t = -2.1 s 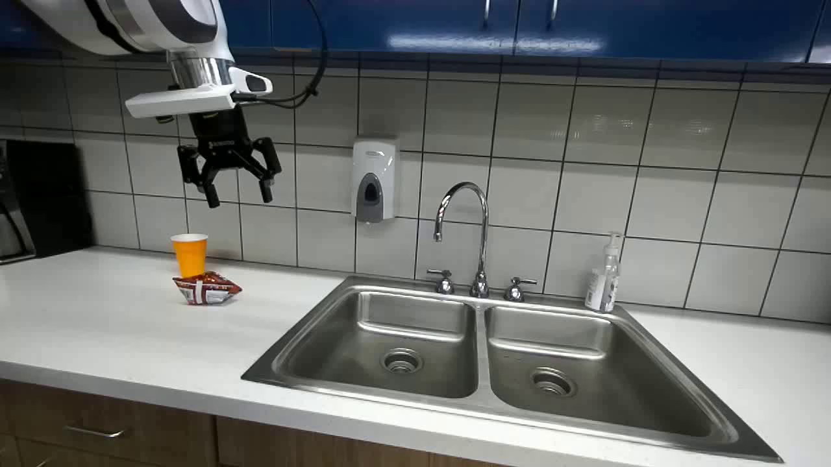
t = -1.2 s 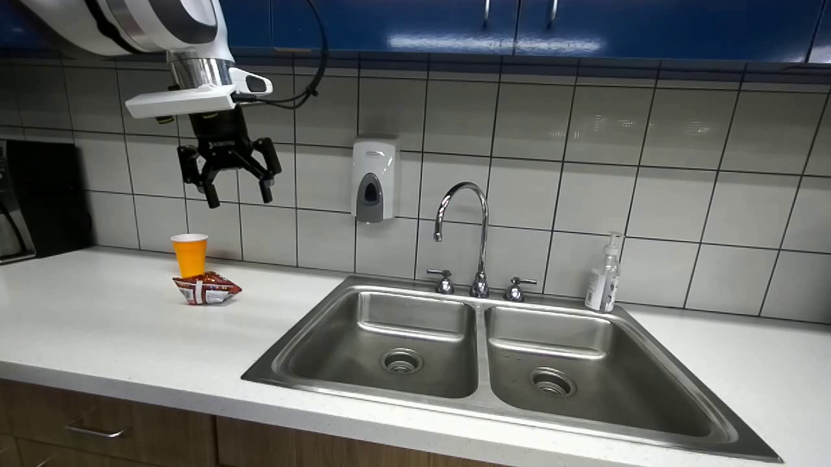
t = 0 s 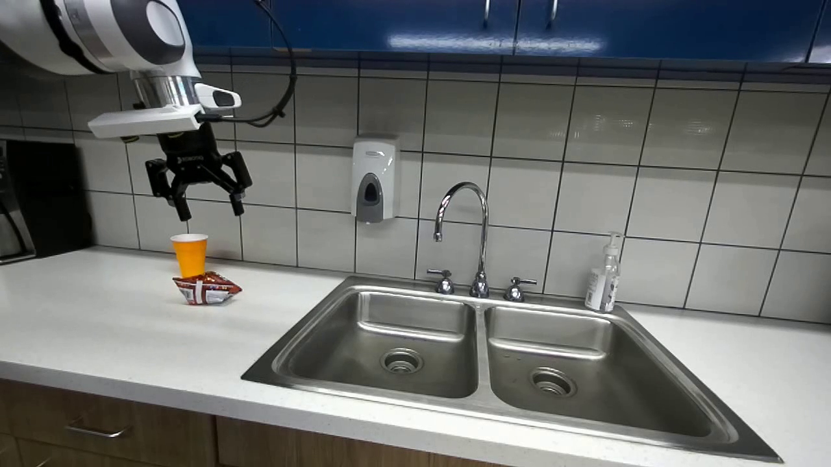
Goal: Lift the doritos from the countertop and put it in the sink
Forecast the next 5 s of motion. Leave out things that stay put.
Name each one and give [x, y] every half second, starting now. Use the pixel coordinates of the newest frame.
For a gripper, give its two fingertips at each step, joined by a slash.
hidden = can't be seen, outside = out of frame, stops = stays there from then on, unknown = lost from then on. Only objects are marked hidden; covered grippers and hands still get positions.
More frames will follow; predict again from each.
gripper: [239, 214]/[189, 220] [221, 220]/[172, 225] [203, 241]/[154, 246] [202, 249]/[156, 254] [198, 253]/[152, 258] [201, 258]/[158, 261] [213, 261]/[172, 265] [222, 265]/[183, 268] [223, 269]/[184, 272] [226, 272]/[189, 275] [218, 276]/[203, 278]

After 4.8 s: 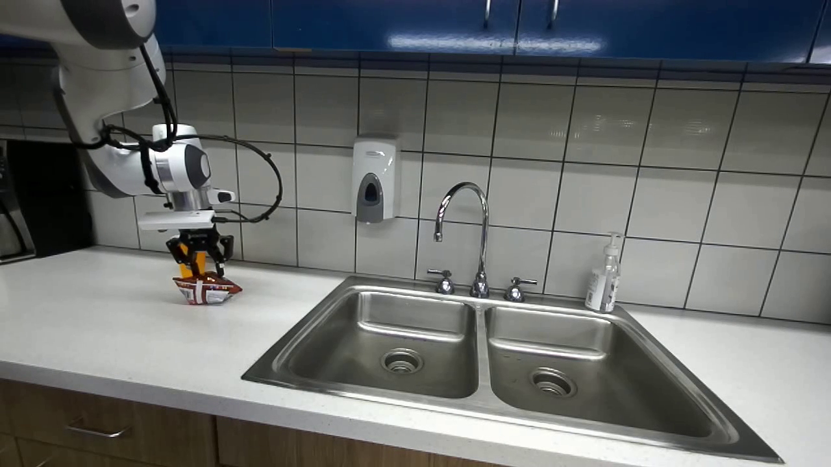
red Doritos chip bag: [208, 288] [213, 288] [213, 285] [215, 266] [229, 253] [265, 251] [297, 256] [324, 262] [343, 274] [356, 290] [360, 311]
gripper: [221, 276]/[197, 278] [212, 276]/[210, 277] [213, 275]/[212, 275] [211, 252]/[211, 252] [228, 241]/[227, 241] [263, 239]/[262, 239] [296, 244]/[296, 244] [324, 251]/[323, 251] [345, 260]/[345, 260] [358, 277]/[357, 277] [363, 300]/[363, 300]

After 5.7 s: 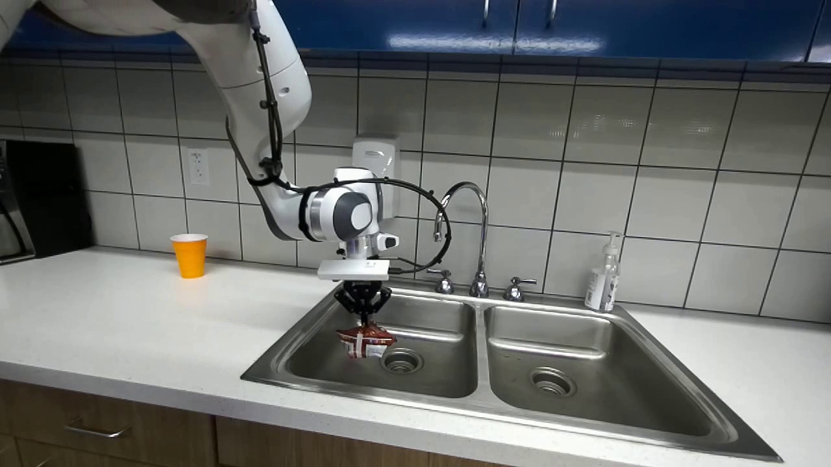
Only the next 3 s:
red Doritos chip bag: [366, 341] [369, 359] [367, 370] stops
gripper: [366, 328]/[366, 328] [370, 347]/[370, 347] [366, 360]/[365, 360] [371, 360]/[360, 360] [387, 347]/[355, 348] [396, 319]/[359, 320] [389, 295]/[351, 297]

